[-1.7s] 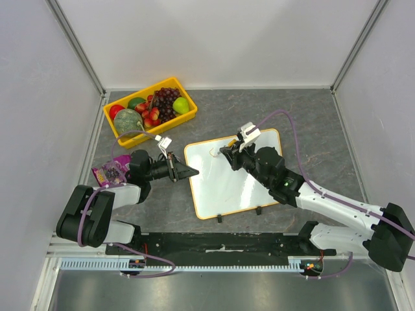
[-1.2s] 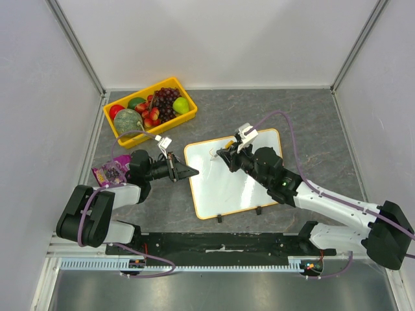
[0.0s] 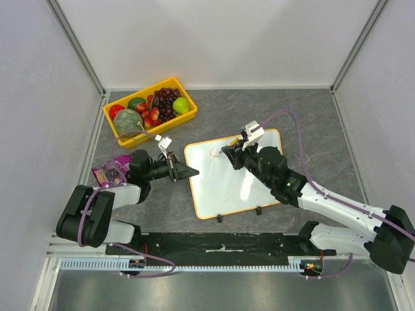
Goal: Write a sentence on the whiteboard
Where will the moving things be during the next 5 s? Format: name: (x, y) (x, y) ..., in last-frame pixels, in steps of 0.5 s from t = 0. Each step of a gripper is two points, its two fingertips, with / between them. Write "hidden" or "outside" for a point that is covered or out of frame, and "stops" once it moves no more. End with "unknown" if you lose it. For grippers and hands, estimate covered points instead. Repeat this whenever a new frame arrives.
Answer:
robot's right gripper: (225, 147)/(225, 146) (225, 145)/(226, 145) (226, 144)/(226, 144) (225, 149)/(226, 148) (226, 149)/(226, 149) (226, 146)/(226, 146) (229, 143)/(229, 143) (230, 148)/(230, 148) (229, 146)/(229, 146) (231, 143)/(231, 143) (233, 144)/(233, 144)

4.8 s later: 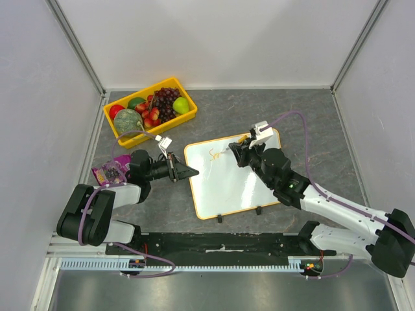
orange marker: (233, 145) (232, 147) (234, 148) (234, 145) (234, 142) (235, 144) (236, 148) (235, 142) (235, 141) (238, 138) (239, 137)
robot's right gripper: (233, 143)/(233, 143) (232, 146)/(232, 146) (233, 148)/(233, 148) (232, 141)/(232, 141) (233, 140)/(234, 140) (234, 143)/(235, 143) (235, 147)/(236, 147) (233, 139)/(233, 139) (234, 139)/(234, 138) (239, 134)/(239, 134) (238, 135)/(239, 135)

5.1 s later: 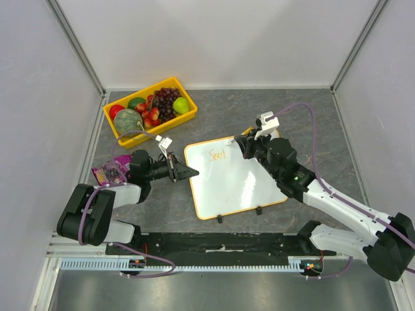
orange marker: (239, 137) (239, 143) (241, 148) (242, 145) (243, 144) (244, 142) (242, 140) (242, 144) (244, 145) (247, 144) (248, 145)
robot's right gripper: (238, 136)/(239, 136) (238, 142)/(239, 142) (240, 147)/(240, 146) (241, 143)/(241, 143) (241, 143)/(241, 143) (244, 140)/(245, 140) (242, 138)/(242, 138) (241, 144)/(241, 143) (243, 144)/(243, 144) (248, 143)/(249, 143) (248, 145)/(248, 144)

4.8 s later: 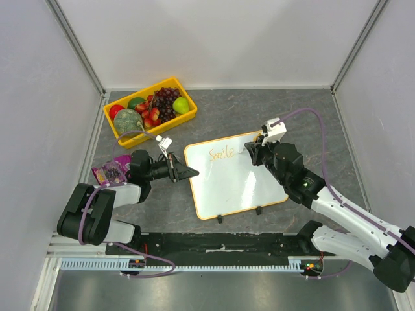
orange marker: (248, 144) (248, 146) (248, 148) (245, 151) (230, 163) (227, 165) stops
robot's right gripper: (249, 143)/(249, 143) (248, 147)/(248, 147) (252, 144)/(253, 144) (242, 150)/(242, 150) (227, 163)/(227, 162) (224, 167)/(224, 167) (223, 165)/(223, 165) (220, 166)/(220, 166) (223, 168)/(223, 168) (221, 171)/(221, 171) (219, 170)/(219, 170)

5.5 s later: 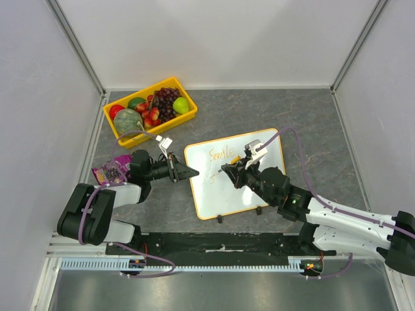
orange marker: (227, 166) (229, 166) (231, 166) (232, 167) (231, 164) (231, 166) (231, 171) (232, 172) (234, 170) stops
robot's right gripper: (224, 165)/(224, 165) (225, 168)/(225, 168) (227, 166)/(228, 166) (230, 165)/(230, 165) (229, 163)/(229, 163) (229, 165)/(229, 165) (229, 170)/(229, 170) (230, 171)/(230, 171) (233, 167)/(233, 166) stops

